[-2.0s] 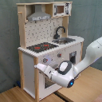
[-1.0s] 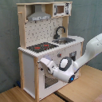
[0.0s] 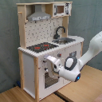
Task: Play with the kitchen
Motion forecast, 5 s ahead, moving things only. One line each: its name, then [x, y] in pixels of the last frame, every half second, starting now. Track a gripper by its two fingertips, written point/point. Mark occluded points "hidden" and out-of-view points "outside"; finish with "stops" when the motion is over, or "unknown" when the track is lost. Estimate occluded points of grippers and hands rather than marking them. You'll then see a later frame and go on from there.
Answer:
gripper: [44, 61]/[45, 68] [46, 61]/[47, 69] [49, 61]/[49, 69] [52, 60]/[51, 68] [55, 61]/[54, 68] [55, 62]/[54, 69] [54, 63]/[53, 70] [54, 67]/[54, 67] [54, 64]/[54, 71] [54, 62]/[54, 69] [55, 62]/[56, 69]

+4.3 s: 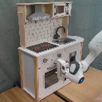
white oven door with window and gray handle: [51, 78] [51, 78] [51, 78] [52, 79] [53, 80] [54, 81] [55, 82] [56, 83] [57, 85] [58, 86] [58, 86]
gripper: [54, 63]/[54, 70] [55, 62]/[55, 69] [55, 66]/[55, 66] [56, 65]/[56, 65] [58, 67]/[58, 67] [60, 68]/[60, 68] [61, 69]/[61, 69] [62, 71]/[62, 71] [63, 73]/[63, 73] [63, 75]/[63, 75] [65, 72]/[65, 80]

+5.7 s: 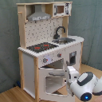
gripper: [66, 70]/[65, 80] [64, 70]/[64, 79] [61, 68]/[62, 78] [60, 66]/[61, 75] [58, 64]/[61, 73] [60, 63]/[64, 71] [62, 59]/[68, 67] [66, 53]/[72, 62] [71, 49]/[78, 57] [75, 49]/[83, 57] [77, 51]/[85, 58]

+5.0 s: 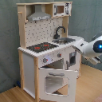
gripper: [77, 51]/[85, 58] [78, 51]/[87, 57] [77, 52]/[87, 57] [76, 54]/[86, 58] [75, 57]/[85, 60] [75, 59]/[85, 62] [74, 59]/[84, 62] [72, 59]/[82, 61] [70, 59]/[79, 61] [67, 59]/[76, 61] [67, 61]/[75, 63]

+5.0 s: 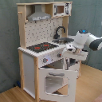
gripper: [67, 61]/[75, 63] [67, 64]/[76, 65] [67, 65]/[75, 66] [71, 65]/[71, 65] [70, 66]/[70, 66] [70, 69]/[70, 69] [70, 71]/[70, 71] [70, 72]/[70, 72] [69, 73]/[69, 73] [69, 75]/[69, 75] [68, 76]/[68, 76]

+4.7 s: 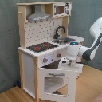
white oven door with window and gray handle: [58, 86] [58, 87] [58, 87] [57, 88] [57, 89] [57, 90] [56, 91] stops
gripper: [68, 75]/[68, 75] [68, 77]/[68, 77] [67, 79]/[67, 79] [67, 81]/[67, 81] [67, 82]/[67, 82] [67, 82]/[67, 82] [65, 83]/[65, 83] [65, 85]/[65, 85] [61, 84]/[71, 86] [62, 83]/[72, 86] [63, 78]/[72, 82]

